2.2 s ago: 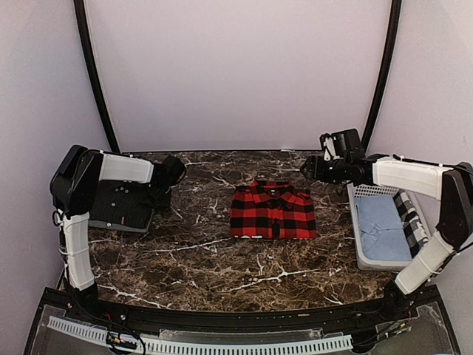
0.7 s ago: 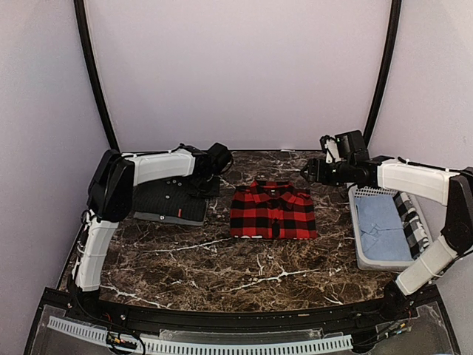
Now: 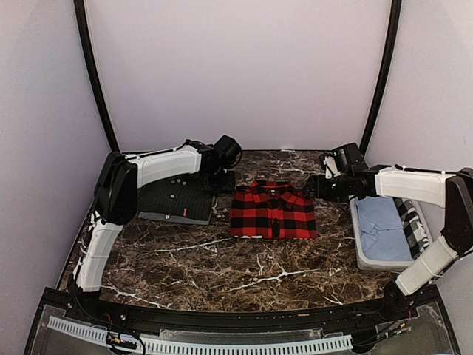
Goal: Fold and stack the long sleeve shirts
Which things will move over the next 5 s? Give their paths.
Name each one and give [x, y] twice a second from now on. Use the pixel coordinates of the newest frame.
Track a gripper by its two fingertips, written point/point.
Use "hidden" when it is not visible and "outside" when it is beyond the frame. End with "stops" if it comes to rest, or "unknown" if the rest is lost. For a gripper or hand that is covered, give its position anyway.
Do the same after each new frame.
red and black plaid shirt: [273, 211] [273, 211] [273, 211] [273, 211] [273, 211] [273, 205] [261, 194] [222, 180] [184, 178] [173, 182] [178, 188]
left gripper: [220, 195]/[225, 191] [227, 199]/[230, 192] [234, 205]/[236, 194] [237, 206]/[238, 197] [239, 206]/[240, 201] [242, 197]/[243, 192] [234, 180]/[235, 177] [197, 163]/[199, 159] [161, 161]/[163, 158] [146, 167]/[148, 163] [146, 184]/[148, 180]
right gripper: [304, 192]/[305, 186] [305, 200]/[306, 192] [307, 210]/[307, 199] [306, 212]/[306, 203] [306, 212]/[306, 207] [303, 198]/[303, 194] [290, 181]/[291, 176] [252, 168]/[253, 163] [214, 171]/[214, 167] [204, 177]/[205, 173] [213, 199]/[213, 194]

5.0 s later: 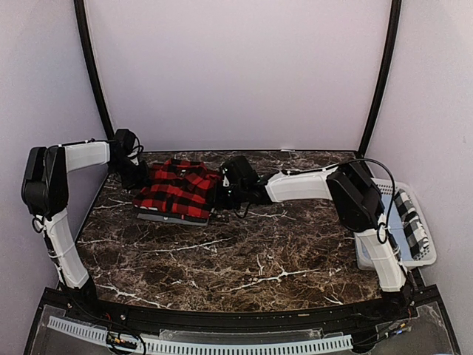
red and black plaid shirt: [178, 189] [178, 189] [178, 189] [178, 189] [178, 189] [178, 189] [177, 185] [167, 174] [157, 163] [147, 152] [146, 151]
dark pinstriped shirt: [177, 195] [177, 195] [177, 195] [177, 195] [177, 195] [177, 195] [176, 193] [166, 184] [155, 174] [144, 163] [143, 163]
folded grey shirt: [177, 202] [177, 202] [177, 202] [177, 202] [177, 202] [177, 202] [177, 201] [166, 191] [155, 181] [144, 171] [143, 170]
left gripper: [146, 184]/[148, 180] [143, 178]/[144, 170] [145, 172]/[144, 162] [159, 201]/[157, 191] [182, 231]/[181, 223] [212, 232]/[211, 223] [224, 220]/[223, 214] [211, 207]/[210, 201] [196, 194]/[196, 187] [181, 181]/[182, 174] [193, 177]/[192, 170]
right gripper: [213, 199]/[214, 195] [211, 190]/[213, 182] [216, 171]/[217, 165] [236, 170]/[237, 164] [255, 177]/[256, 172] [271, 175]/[271, 169] [280, 172]/[280, 167] [278, 173]/[279, 168] stops

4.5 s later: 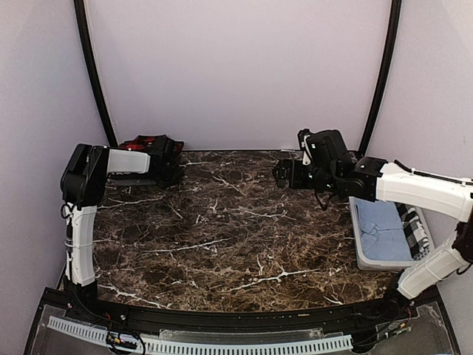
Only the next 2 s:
left gripper: [180, 180]/[181, 173] [194, 177]/[193, 170] [209, 167]/[207, 161] [214, 158]/[212, 153] [211, 157]/[210, 153]
right gripper: [273, 175]/[273, 169] [275, 173]/[275, 168] [283, 167]/[284, 162] [293, 165]/[294, 160] [296, 168]/[296, 163]

